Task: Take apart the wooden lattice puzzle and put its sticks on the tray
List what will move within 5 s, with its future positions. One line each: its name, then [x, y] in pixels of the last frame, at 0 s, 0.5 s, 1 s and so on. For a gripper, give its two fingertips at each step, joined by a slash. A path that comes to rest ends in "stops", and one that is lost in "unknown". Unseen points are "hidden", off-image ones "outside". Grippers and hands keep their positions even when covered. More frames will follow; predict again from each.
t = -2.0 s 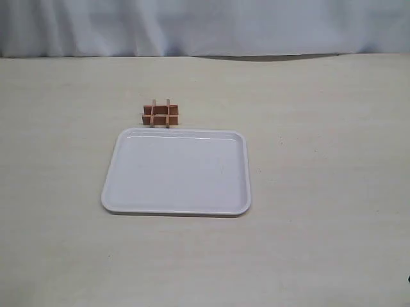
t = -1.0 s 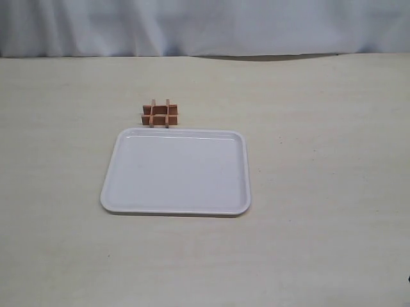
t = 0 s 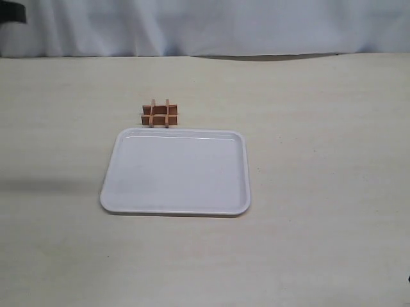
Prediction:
notched wooden stick: [167, 113] [167, 113] [167, 113] [167, 113] [167, 113] [167, 113] [167, 113] [169, 113] [174, 107] [204, 81] [209, 159]
notched wooden stick: [152, 113] [152, 113] [152, 113] [152, 113] [152, 113] [152, 113] [152, 113] [155, 113] [165, 110] stops
notched wooden stick: [160, 120] [160, 120] [160, 120] [160, 120] [160, 120] [160, 120] [160, 120] [161, 120] [170, 116] stops
notched wooden stick: [160, 110] [160, 110] [160, 110] [160, 110] [160, 110] [160, 110] hidden hidden [176, 107] stops
black robot gripper: outside [95, 91]/[99, 93] [126, 101]/[131, 102] [157, 110]/[162, 111] [158, 118]/[176, 122] [156, 118]/[176, 124] [158, 127]/[177, 133] [160, 125]/[177, 129] [167, 119]/[173, 120] [193, 89]/[199, 91] [193, 164]/[199, 167]

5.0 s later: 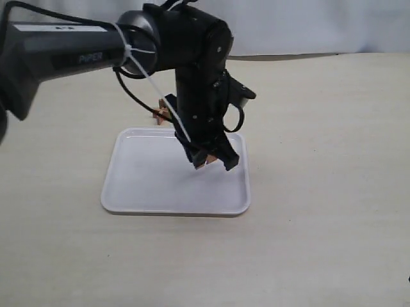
notched wooden stick: [209, 159] [207, 166] [205, 174] [204, 178] stops
notched wooden stick: [165, 110] [165, 110] [165, 110] [166, 110] [166, 110] [167, 110] [167, 108] [163, 98] [188, 143] [183, 155] [182, 157]
black robot gripper: [193, 164]/[199, 167] [176, 144]/[182, 146] [160, 124]/[166, 125] [151, 114]/[156, 114] [152, 118]/[158, 119] [154, 122]/[160, 124] [154, 122]/[160, 123] [143, 113]/[150, 115] [168, 159]/[174, 162] [170, 145]/[185, 151] [156, 101]/[171, 105]

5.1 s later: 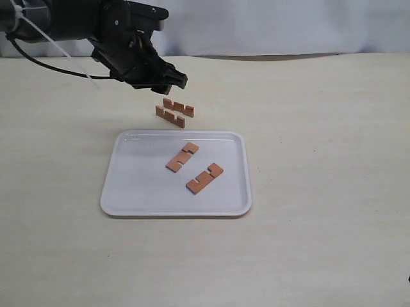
black robot gripper: [152, 90]/[167, 94] [147, 92]/[165, 95] [142, 94]/[162, 95] [142, 95]/[163, 94] [142, 92]/[164, 90] [147, 96]/[169, 93] [156, 104]/[178, 101] [159, 111]/[181, 109] [158, 107]/[179, 107] [158, 110]/[179, 116] [165, 116]/[185, 124]

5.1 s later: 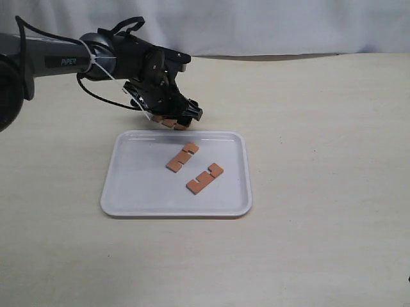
notched wooden stick: [170, 122] [170, 122] [167, 121] [164, 120] [163, 120] [163, 120] [163, 120] [164, 121] [164, 110] [186, 128] [211, 153]
black robot gripper: [166, 118]/[186, 125] [166, 118]/[186, 125] [154, 112]/[171, 118] [141, 106]/[155, 110] [157, 111]/[179, 122] [158, 111]/[180, 122] [160, 115]/[181, 126] [163, 119]/[181, 129] [164, 107]/[176, 115] [186, 126]/[195, 134] [210, 146]/[220, 157]

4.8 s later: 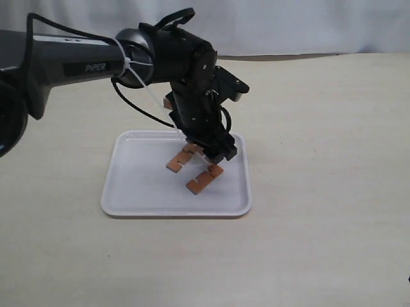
notched wooden stick: [179, 107] [179, 107] [179, 107] [179, 107] [179, 107] [179, 107] hidden hidden [151, 152] [147, 157] [149, 164]
black robot gripper: [209, 153]/[217, 162] [211, 135]/[225, 149] [211, 112]/[224, 122] [190, 90]/[202, 99] [188, 103]/[201, 113] [187, 108]/[199, 118] [186, 108]/[194, 115] [184, 106]/[190, 111] [158, 158]/[164, 164] [155, 165]/[161, 171] [138, 134]/[146, 140]

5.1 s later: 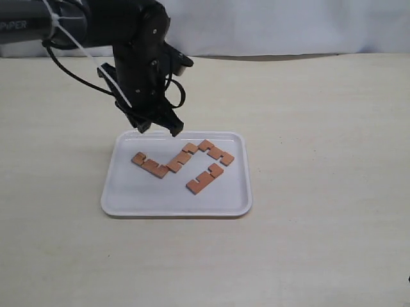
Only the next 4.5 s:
black robot gripper: [134, 126]/[142, 132] [70, 106]/[78, 109] outside outside outside outside outside outside outside outside

